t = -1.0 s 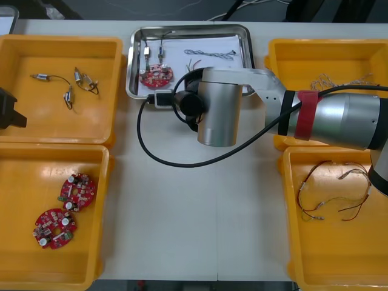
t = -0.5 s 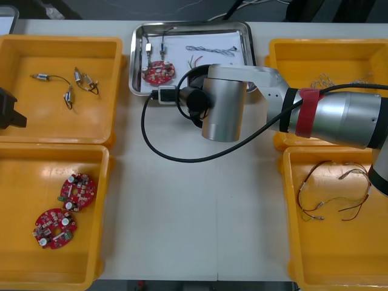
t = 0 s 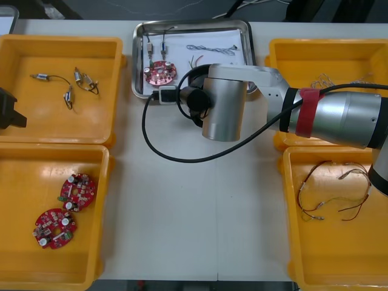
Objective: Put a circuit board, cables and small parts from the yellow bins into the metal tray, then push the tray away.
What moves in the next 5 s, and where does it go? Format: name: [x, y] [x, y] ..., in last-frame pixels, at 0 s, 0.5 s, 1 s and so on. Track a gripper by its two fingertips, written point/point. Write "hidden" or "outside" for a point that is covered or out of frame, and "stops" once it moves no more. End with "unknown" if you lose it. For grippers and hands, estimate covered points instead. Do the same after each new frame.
robot's right gripper: [195, 101]/[195, 82] [204, 109]/[203, 91] [206, 121]/[207, 101] [222, 100]/[233, 82] [270, 88]/[288, 76] [333, 91]/[355, 82] [376, 105]/outside [386, 127]/outside [383, 141]/outside [372, 152]/outside [373, 155]/outside

